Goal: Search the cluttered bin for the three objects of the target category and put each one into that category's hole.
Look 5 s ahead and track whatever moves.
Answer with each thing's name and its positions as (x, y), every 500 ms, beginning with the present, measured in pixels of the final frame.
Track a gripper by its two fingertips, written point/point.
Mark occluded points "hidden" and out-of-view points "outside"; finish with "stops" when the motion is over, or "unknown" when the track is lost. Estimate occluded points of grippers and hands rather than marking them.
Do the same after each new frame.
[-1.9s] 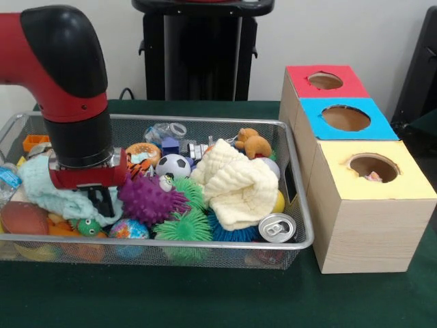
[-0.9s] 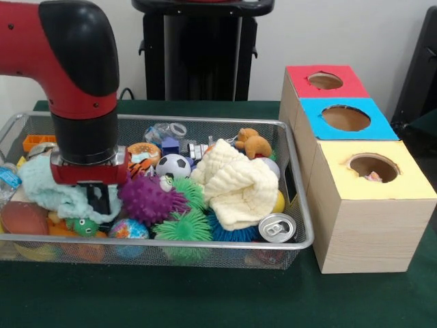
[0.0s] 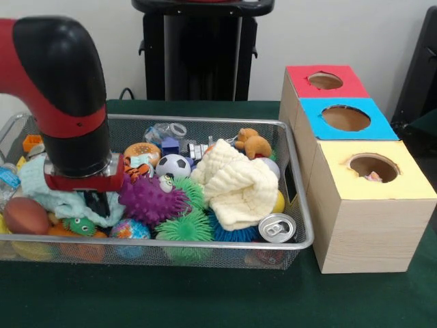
tiger plush toy: (127, 170) (126, 169) (126, 169) (126, 169) (126, 169) (125, 169) (125, 169) (119, 170) (113, 172) stops
gripper: (97, 226)/(97, 226) (112, 182)/(112, 182) (145, 154)/(145, 154) (117, 161)/(117, 161) (68, 175)/(68, 175) (64, 187)/(37, 184) (62, 189)/(35, 185) (62, 217)/(35, 213) (61, 226)/(35, 222) (49, 225)/(48, 225) (50, 222)/(49, 222)

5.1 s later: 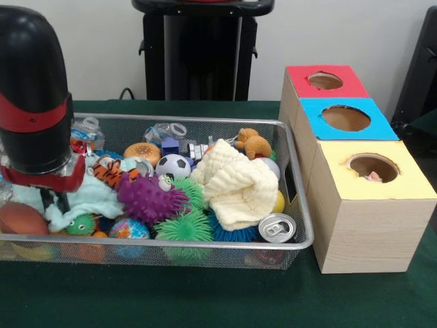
light blue cloth: (70, 192) (84, 175) (114, 169) (140, 164) (161, 162) (192, 157) (225, 137) (214, 106) (181, 99) (174, 93) (173, 87)
colorful crumpled paper: hidden hidden hidden hidden hidden hidden hidden (199, 126) (200, 187) (201, 200) (201, 200)
tiger plush toy: (115, 172) (130, 161) (142, 162) hidden hidden hidden (178, 161) (187, 162) stops
cream cloth: (236, 184) (236, 184) (236, 184) (236, 184) (237, 184) (243, 185) stops
gripper: (52, 218)/(51, 218) (85, 174)/(83, 174) (121, 153)/(119, 152) (164, 153)/(163, 153) (188, 154)/(187, 154) (216, 148)/(215, 148) (246, 131)/(245, 130) (215, 84)/(214, 83) (172, 74)/(170, 73) (167, 71)/(165, 71) (169, 63)/(168, 62)

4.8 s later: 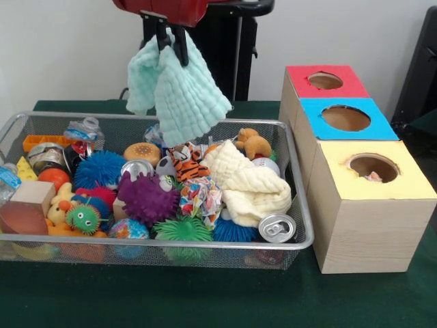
light blue cloth: (176, 89) (167, 82) (141, 76) (84, 74) (85, 163) stops
gripper: (168, 64)/(167, 64) (170, 57)/(168, 56) (137, 52)/(135, 52) (75, 51)/(74, 51) (71, 59)/(47, 48) (80, 64)/(54, 54) (85, 72)/(58, 61) (96, 94)/(68, 84) (125, 108)/(97, 100) (156, 118)/(127, 110) (171, 122)/(142, 114)

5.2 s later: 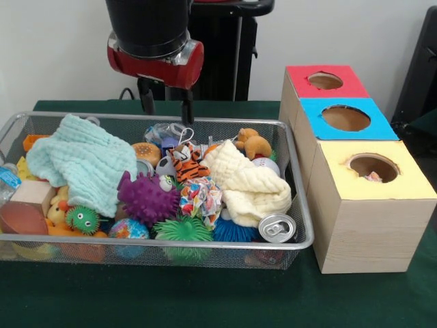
gripper: (175, 122)/(146, 115) (193, 120)/(164, 113) (189, 147)/(159, 139) (175, 180)/(145, 172) (177, 185)/(148, 177) (190, 192)/(158, 184) (208, 206)/(175, 199) (218, 210)/(186, 203) (219, 212)/(186, 205) (214, 214)/(183, 207) (223, 210)/(194, 204)

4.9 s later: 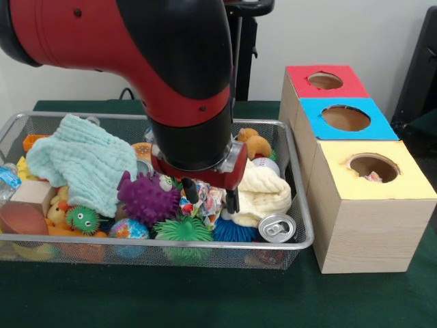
gripper: (222, 211)/(192, 204) (229, 207)/(201, 201) (232, 199)/(205, 193) (222, 191)/(195, 184) (199, 191)/(173, 184) (187, 213)/(162, 206) (189, 219)/(164, 212) (195, 221)/(169, 213) (206, 223)/(180, 215) (218, 218)/(192, 211) (231, 202)/(206, 195)

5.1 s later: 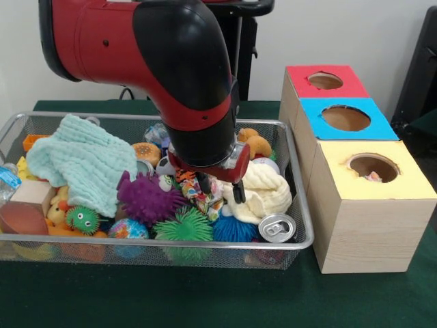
colorful crumpled paper: (201, 193) (199, 190) (194, 194) (194, 194) (193, 194) (192, 194) (180, 184) (167, 142) (167, 123) (195, 127) (217, 130)
gripper: (231, 201)/(206, 195) (223, 206)/(198, 199) (207, 206)/(183, 199) (197, 204)/(182, 199) (187, 205)/(187, 205) (183, 203)/(183, 203) (168, 190)/(168, 190) (152, 140)/(152, 140) (151, 118)/(151, 118) (179, 122)/(179, 122) (216, 127)/(216, 127)

